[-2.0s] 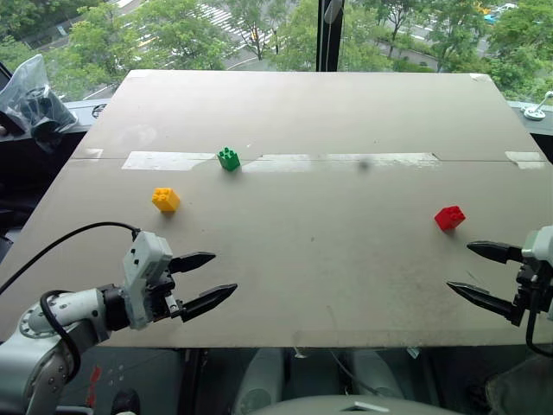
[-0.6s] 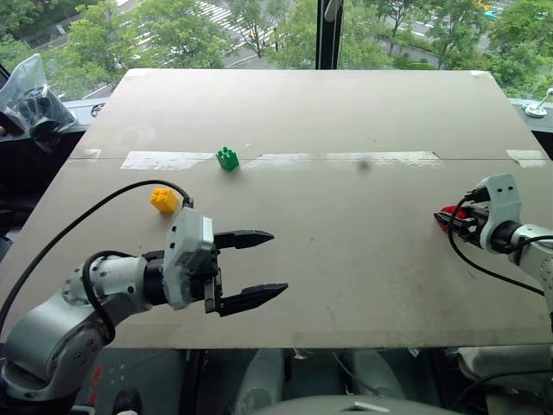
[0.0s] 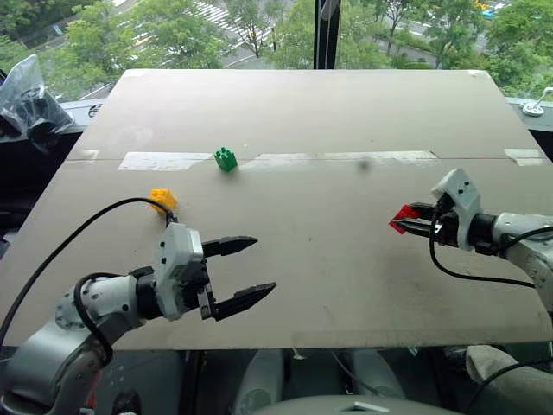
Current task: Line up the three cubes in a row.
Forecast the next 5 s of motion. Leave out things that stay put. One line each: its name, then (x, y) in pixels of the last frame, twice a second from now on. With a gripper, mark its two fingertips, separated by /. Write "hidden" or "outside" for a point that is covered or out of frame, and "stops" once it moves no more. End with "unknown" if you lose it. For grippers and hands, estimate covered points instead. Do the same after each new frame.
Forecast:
red toy block: (404, 219) (359, 221) (354, 223) (354, 223) (350, 222) (348, 223) (348, 222) (343, 217) (344, 219) stops
left gripper: (258, 239)/(276, 283) (241, 250)/(259, 295) (236, 253)/(254, 299) (235, 235)/(255, 277) (244, 212)/(263, 239) (252, 240)/(264, 280) (240, 252)/(257, 295) (239, 258)/(256, 303) (241, 246)/(259, 290) (194, 182)/(226, 195) (206, 148)/(235, 158)
right gripper: (406, 206)/(392, 221) (355, 208)/(352, 229) (349, 208)/(347, 231) (355, 205)/(352, 244) (389, 215)/(374, 255) (363, 206)/(354, 238) (343, 207)/(339, 230) (334, 206)/(337, 227) (333, 204)/(340, 236) (385, 193)/(372, 231) (414, 192)/(382, 230)

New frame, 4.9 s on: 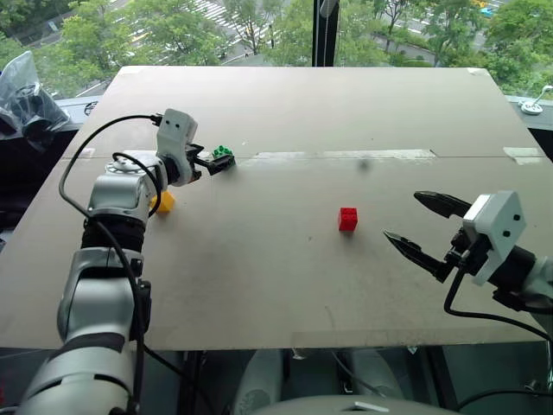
green toy block: (223, 157) (226, 156) (228, 156) (251, 179) (273, 202) (290, 217) (300, 219) stops
left gripper: (205, 147)/(234, 157) (211, 150)/(238, 160) (220, 152)/(235, 159) (246, 173)/(256, 184) (272, 193)/(278, 208) (289, 206)/(293, 224) (299, 207)/(303, 225) (286, 194)/(290, 226) (189, 170)/(215, 188) (153, 188)/(185, 193) (161, 179)/(187, 183)
right gripper: (414, 194)/(383, 231) (412, 184)/(379, 225) (413, 180)/(377, 224) (413, 195)/(385, 242) (413, 211)/(393, 260) (413, 221)/(398, 271) (413, 221)/(397, 271) (411, 222)/(395, 272) (396, 220)/(381, 271) (389, 220)/(375, 270) (389, 221)/(374, 270)

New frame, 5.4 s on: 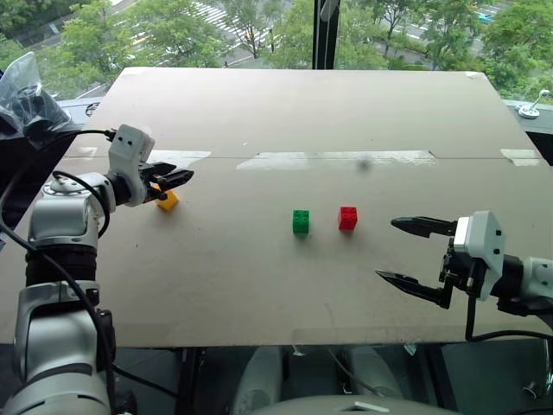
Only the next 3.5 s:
yellow toy block: (164, 197) (165, 195) (161, 194) (204, 205) (258, 220) (256, 219) (253, 219) (251, 220)
left gripper: (176, 166)/(194, 172) (148, 185)/(177, 199) (149, 188)/(170, 199) (199, 197)/(211, 212) (258, 209)/(263, 229) (249, 207)/(255, 230) (237, 206)/(245, 232) (225, 204)/(236, 233)
right gripper: (391, 221)/(374, 271) (390, 223)/(373, 272) (394, 224)/(376, 271) (396, 224)/(378, 272) (397, 224)/(378, 273) (400, 225)/(380, 274) (402, 227)/(383, 275) (405, 229)/(385, 276)

